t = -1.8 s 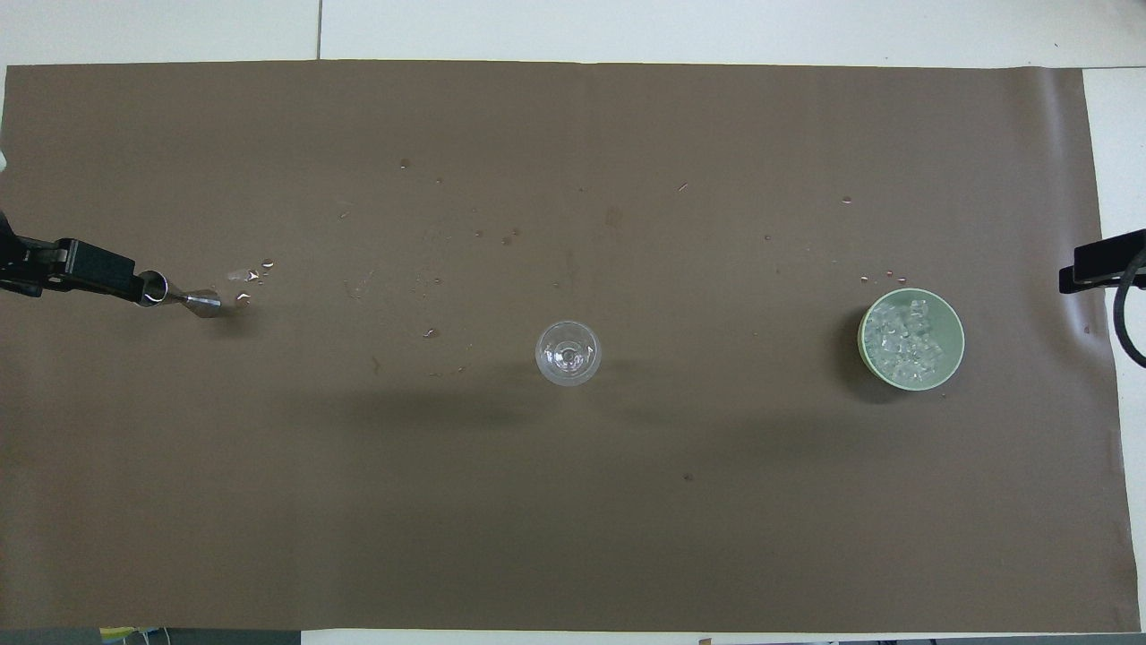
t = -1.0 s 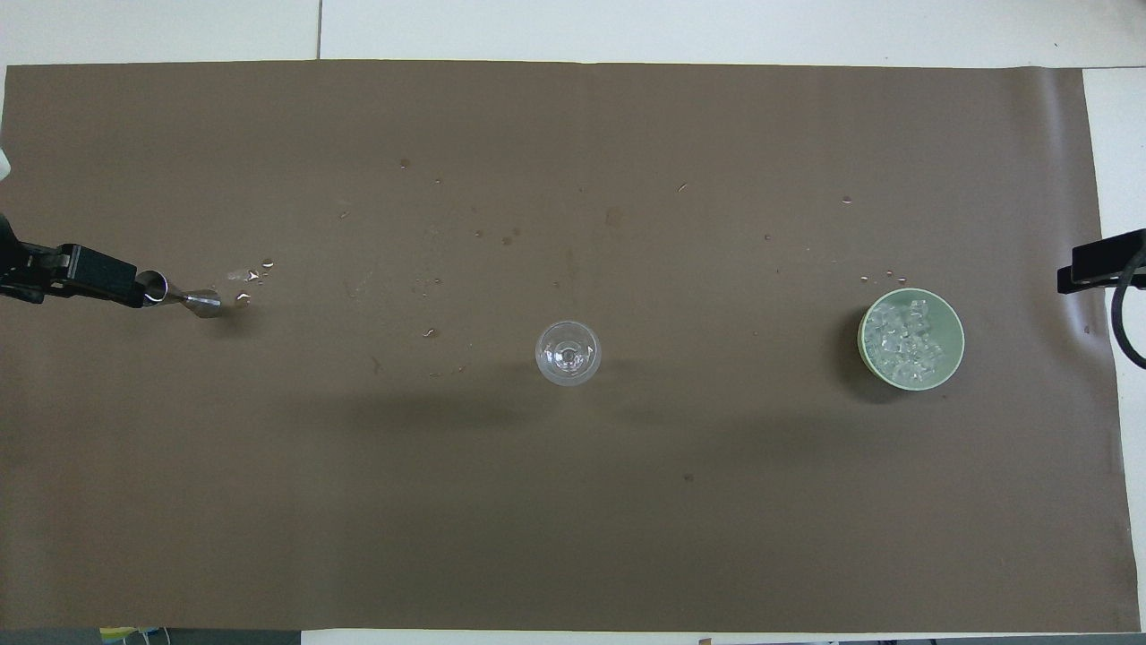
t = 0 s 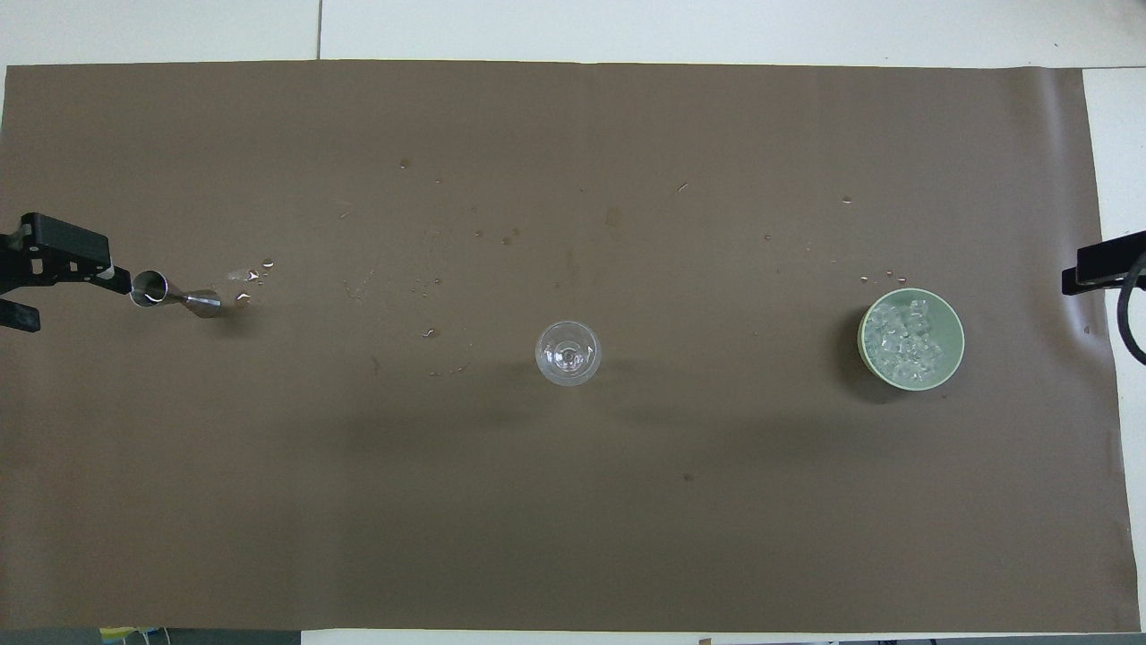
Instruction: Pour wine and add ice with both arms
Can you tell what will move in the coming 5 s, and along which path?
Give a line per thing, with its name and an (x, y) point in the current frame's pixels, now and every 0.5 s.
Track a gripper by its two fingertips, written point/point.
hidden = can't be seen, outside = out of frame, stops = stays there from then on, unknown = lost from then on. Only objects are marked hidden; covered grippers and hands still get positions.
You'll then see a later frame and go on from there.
metal jigger: (177, 296) (177, 296) (177, 296) (177, 296) (177, 296) (177, 296) (177, 296) (179, 294) (183, 286) (224, 281) (333, 290)
robot's left gripper: (121, 284)/(35, 319) (111, 240)/(61, 313) (92, 230)/(80, 301) (99, 261)/(100, 321) (139, 268)/(144, 329) (176, 265)/(189, 324) (182, 270)/(197, 328) (197, 285)/(202, 300) (209, 276)/(212, 291) (240, 263)/(241, 282) (345, 286)/(343, 306)

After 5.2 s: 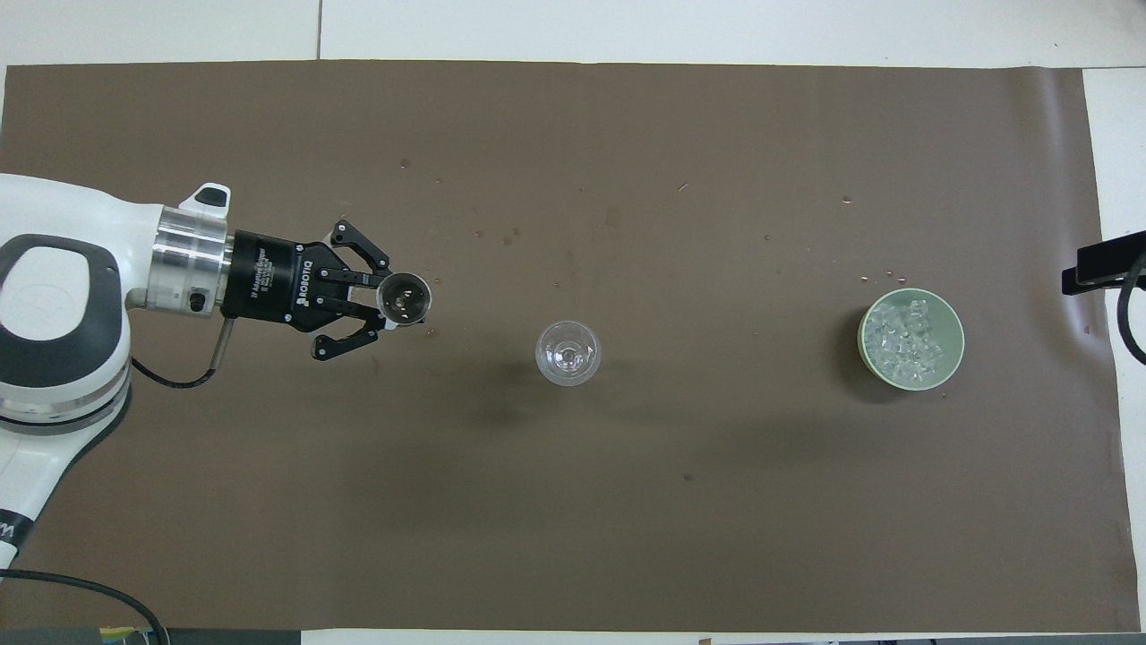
metal jigger: (405, 299) (488, 325) (505, 330) (521, 330) (532, 331) (537, 340) (534, 337) hidden hidden (481, 305) (364, 272)
robot's left gripper: (416, 293)/(413, 313) (494, 317)/(491, 336) (502, 324)/(500, 342) (507, 325)/(504, 343) (507, 308)/(504, 326) (511, 321)/(506, 338) (503, 314)/(498, 332) (510, 320)/(504, 337) (508, 320)/(502, 338) (460, 289)/(457, 308) (359, 262)/(356, 281)
robot's right gripper: outside/(1074, 281) outside/(1074, 281) outside/(1074, 281) outside/(1073, 289) outside/(1053, 307) (1053, 311)/(965, 311) (989, 302)/(923, 334) (959, 300)/(910, 345) (924, 315)/(886, 350) (916, 314)/(883, 347) (910, 322)/(882, 351)

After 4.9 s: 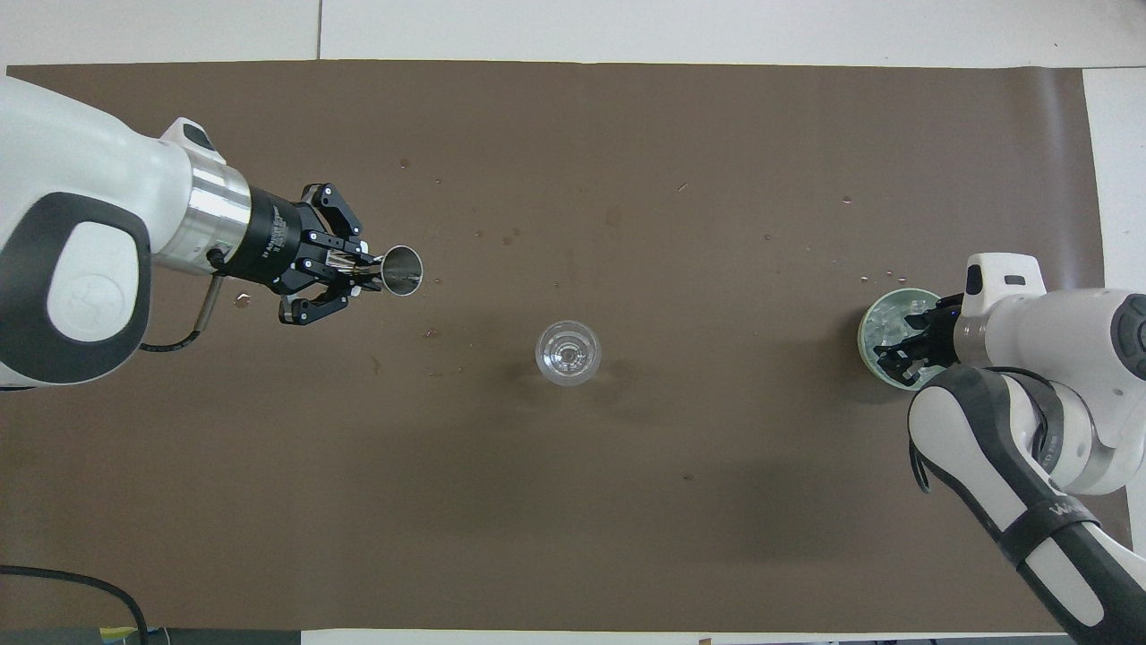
metal jigger: (385, 271) (280, 280) (216, 290) (190, 272) (189, 289) (193, 303) stops
clear ice cube: (888, 353) (888, 353) (888, 353) (883, 351) (881, 345) (870, 315) hidden hidden hidden hidden (569, 353)
robot's left gripper: (380, 264)/(377, 283) (292, 273)/(291, 291) (237, 280)/(238, 297) (210, 265)/(213, 280) (211, 284)/(215, 299) (210, 292)/(215, 310) (147, 260)/(168, 322) (79, 255)/(82, 326) (18, 246)/(1, 318) (88, 255)/(21, 293) (110, 252)/(26, 271)
robot's right gripper: (911, 321)/(882, 349) (906, 327)/(883, 350) (903, 330)/(884, 348) (898, 335)/(886, 346) (899, 330)/(888, 341) (870, 297)/(856, 306) (696, 284)/(676, 287) (575, 338)/(555, 341) (574, 346)/(555, 348) (596, 345)/(540, 352) (717, 283)/(631, 283)

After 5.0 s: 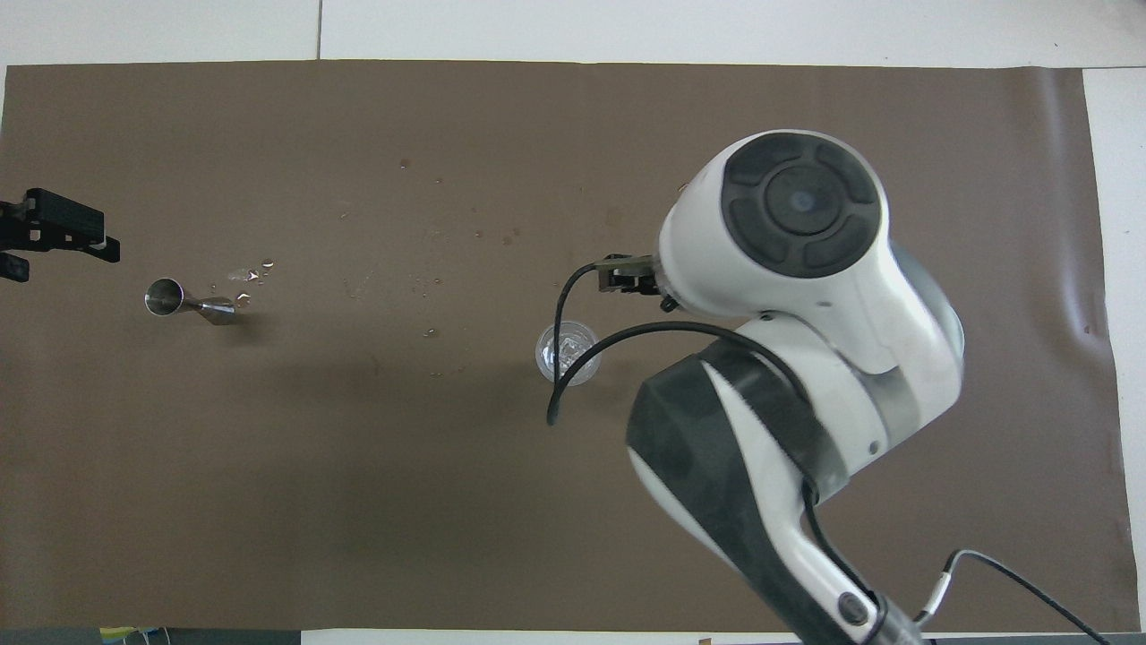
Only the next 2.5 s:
robot's left gripper: (109, 253)/(23, 271) (129, 288)/(36, 298) (132, 298)/(39, 303) (112, 290)/(16, 294) stops
robot's right gripper: (737, 277)/(651, 275) (1032, 245)/(935, 229) outside/(1085, 278) outside/(1128, 308) outside/(1131, 311) outside/(1096, 303)

